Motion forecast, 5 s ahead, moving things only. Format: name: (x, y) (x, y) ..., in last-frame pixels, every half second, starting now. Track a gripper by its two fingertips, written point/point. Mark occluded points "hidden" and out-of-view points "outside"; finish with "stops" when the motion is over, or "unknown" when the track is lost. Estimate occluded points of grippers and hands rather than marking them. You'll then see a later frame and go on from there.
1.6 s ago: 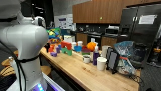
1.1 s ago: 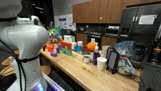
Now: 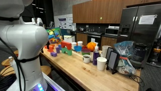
purple arch block: (54, 54) (54, 54) (54, 54) (54, 54) (54, 54) (54, 54) (53, 54) (53, 53) (53, 50) (54, 46) (54, 43)
gripper: (48, 49)/(43, 53) (52, 49)/(47, 52) (54, 50)/(49, 53) (56, 51)/(51, 54) (56, 52)/(52, 55) (55, 53)/(53, 55) (55, 53)/(53, 55) (55, 53)/(53, 54) (55, 50)/(52, 51) (54, 47)/(52, 48) (56, 43)/(53, 44)

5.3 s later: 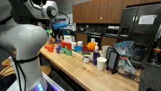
purple arch block: (57, 40) (60, 40) (61, 40) (60, 41) (60, 40) (60, 40) (60, 39) (60, 38) stops
gripper: (59, 40)/(56, 41) (63, 39)/(60, 40) (64, 40)/(61, 41) (63, 40)/(60, 41) (62, 40)/(59, 41) (62, 40)/(59, 41) (62, 39)/(60, 40) (63, 38)/(60, 39) stops

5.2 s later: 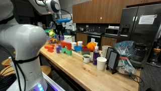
purple arch block: (60, 37) (61, 37) (62, 38) (63, 38) (64, 39) (65, 39) (65, 40) (65, 40) stops
gripper: (63, 37)/(60, 38) (63, 37)/(60, 38) (64, 38)/(61, 39) (65, 38)/(62, 39) (66, 39)/(63, 39) (67, 39)/(64, 40) (67, 39)/(64, 40) (67, 40)/(64, 41) (67, 40)/(63, 41) stops

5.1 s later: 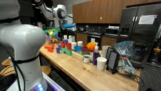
purple arch block: (65, 41) (65, 41) (63, 40) (60, 37) (60, 37) (60, 39) (60, 37) (60, 37) stops
gripper: (68, 39)/(62, 41) (67, 41)/(63, 42) (66, 41)/(63, 42) (63, 38)/(61, 39) (63, 37)/(61, 38) (62, 39)/(60, 40) (62, 38)/(60, 39) (62, 37)/(59, 38) (62, 37)/(60, 38) stops

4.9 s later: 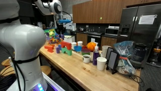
purple arch block: (61, 36) (62, 36) (64, 37) (65, 38) (65, 39) (65, 39) (65, 40) stops
gripper: (63, 37)/(60, 37) (64, 37)/(62, 38) (66, 37)/(63, 37) (67, 38)/(65, 39) (67, 39)/(65, 40) (67, 40)/(64, 40) stops

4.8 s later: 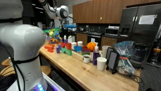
gripper: (66, 41)/(64, 41) (68, 40)/(62, 41) (67, 39)/(61, 40) (61, 39)/(56, 40) (57, 41)/(52, 43) (56, 44)/(51, 47) (55, 45)/(50, 48) (53, 46)/(48, 50) (51, 47)/(45, 51) stops

